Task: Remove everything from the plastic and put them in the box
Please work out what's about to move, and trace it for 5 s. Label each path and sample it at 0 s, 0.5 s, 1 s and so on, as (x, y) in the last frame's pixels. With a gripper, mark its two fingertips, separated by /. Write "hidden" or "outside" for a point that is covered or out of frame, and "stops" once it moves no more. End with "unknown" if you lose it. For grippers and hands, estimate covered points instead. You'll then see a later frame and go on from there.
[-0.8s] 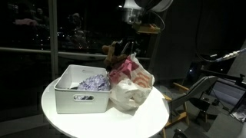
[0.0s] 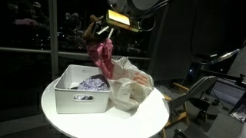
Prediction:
pink cloth: (102, 56) (97, 49) (87, 60) (83, 67) (82, 77) (82, 80) stops
brown plush toy: (93, 31) (87, 21) (76, 37) (72, 48) (73, 66) (71, 80) (71, 83) stops
gripper: (102, 41)/(102, 41) (96, 30)/(96, 30) (85, 44)/(85, 44) (81, 52)/(81, 52) (83, 67)/(82, 67) (90, 78)/(80, 79) (102, 75)/(87, 76) (119, 70)/(106, 71) (140, 76)/(127, 74) (148, 82)/(135, 80) (150, 85)/(137, 83)

